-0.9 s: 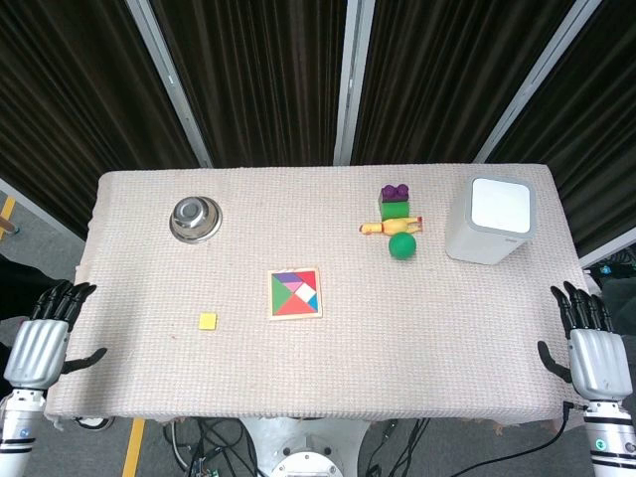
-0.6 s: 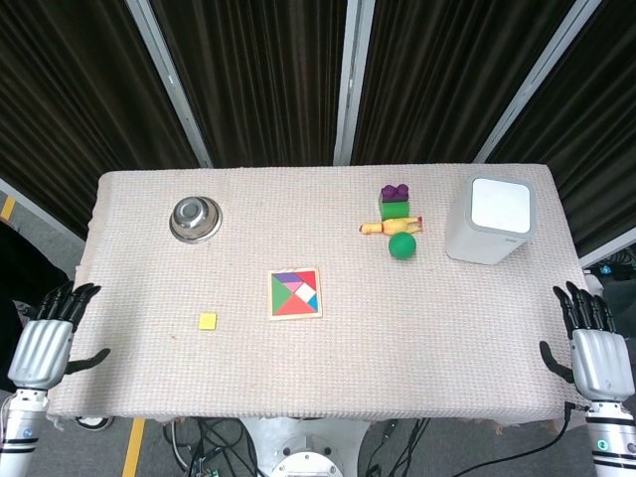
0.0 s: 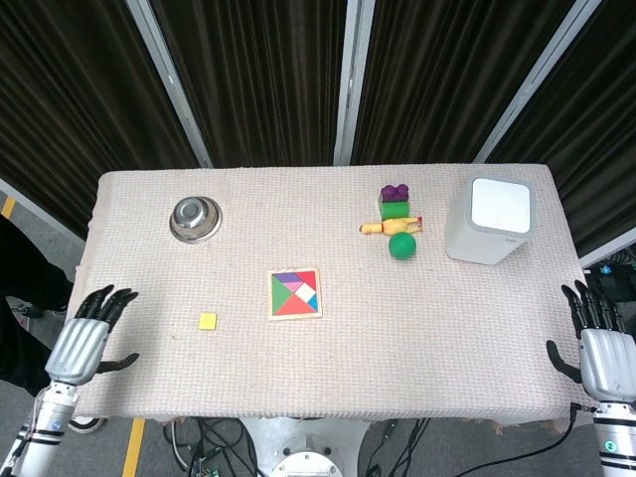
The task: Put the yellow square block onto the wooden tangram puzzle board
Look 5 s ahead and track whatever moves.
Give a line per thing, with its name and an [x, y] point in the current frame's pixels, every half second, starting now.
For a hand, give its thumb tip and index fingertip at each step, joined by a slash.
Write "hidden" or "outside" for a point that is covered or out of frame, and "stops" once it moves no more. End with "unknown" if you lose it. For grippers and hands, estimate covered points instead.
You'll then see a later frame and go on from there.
yellow square block: [208, 321] [208, 321] [208, 321] [208, 321] [208, 321] [208, 321] [210, 318] [237, 306] [278, 306] [293, 301] [303, 297]
left robot hand: [138, 355]/[137, 293] [177, 350]/[181, 296] [201, 343]/[205, 296] [202, 338]/[205, 304] [204, 334]/[205, 309] [206, 331]/[208, 311] [209, 328]/[210, 308] [236, 316]/[238, 296] [274, 315]/[281, 296] [287, 309]/[298, 291] [296, 305]/[308, 287]

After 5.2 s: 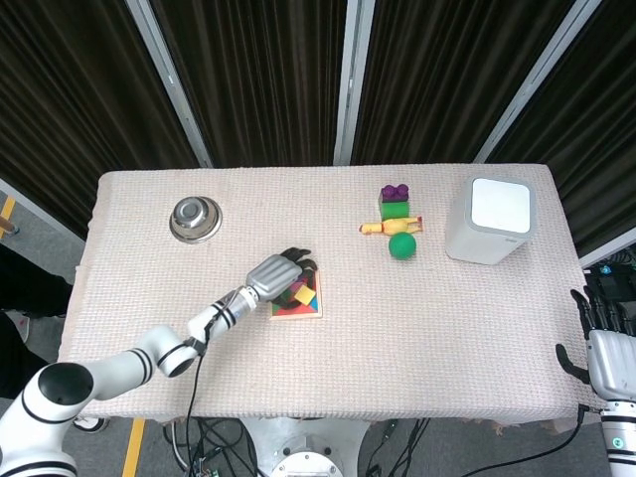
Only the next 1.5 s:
robot's left hand: [305, 284] [304, 281] [303, 283] [279, 277]

